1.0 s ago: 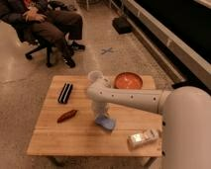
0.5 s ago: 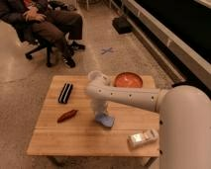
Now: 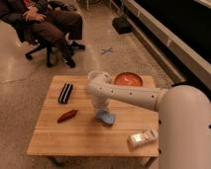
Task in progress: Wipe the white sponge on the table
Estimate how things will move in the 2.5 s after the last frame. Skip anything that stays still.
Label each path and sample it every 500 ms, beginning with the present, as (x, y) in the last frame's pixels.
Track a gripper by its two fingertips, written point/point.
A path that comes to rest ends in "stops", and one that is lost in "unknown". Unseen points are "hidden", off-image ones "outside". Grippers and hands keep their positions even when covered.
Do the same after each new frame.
pale blue sponge: (105, 117) (107, 114) (105, 109) (105, 106) (104, 103) (104, 102)
robot's right gripper: (103, 110)/(95, 111) (103, 107)/(96, 109) (99, 104)/(97, 104) (101, 101)/(98, 101) (99, 99)/(95, 99) (101, 98)/(93, 99)

